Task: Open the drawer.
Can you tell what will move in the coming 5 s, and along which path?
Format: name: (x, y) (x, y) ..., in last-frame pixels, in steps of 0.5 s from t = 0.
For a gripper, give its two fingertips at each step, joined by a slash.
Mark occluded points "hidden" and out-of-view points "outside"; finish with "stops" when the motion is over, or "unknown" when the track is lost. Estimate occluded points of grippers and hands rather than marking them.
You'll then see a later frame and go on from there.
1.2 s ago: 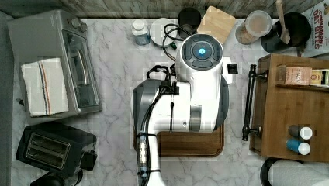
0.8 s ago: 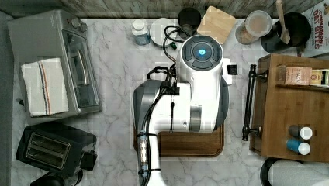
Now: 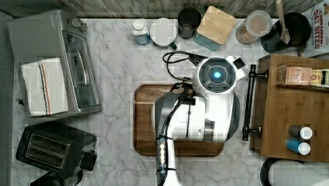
gripper: (218, 90)/(194, 84) (251, 90)/(227, 83) (272, 96)/(248, 89) (268, 97)/(245, 91) (262, 90)/(239, 85) (264, 90)/(242, 83) (257, 99)/(236, 92) (254, 98)/(234, 92) (253, 104)/(233, 99) (251, 108)/(231, 103) (251, 105)/(231, 99)

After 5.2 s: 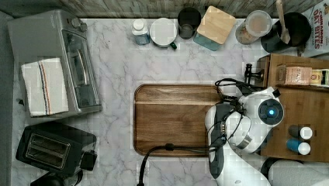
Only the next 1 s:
wooden drawer with black handle: (285, 105) (267, 104) (250, 102)
gripper: (248, 105)/(228, 98) (237, 103)/(217, 97) (214, 100)/(195, 94)

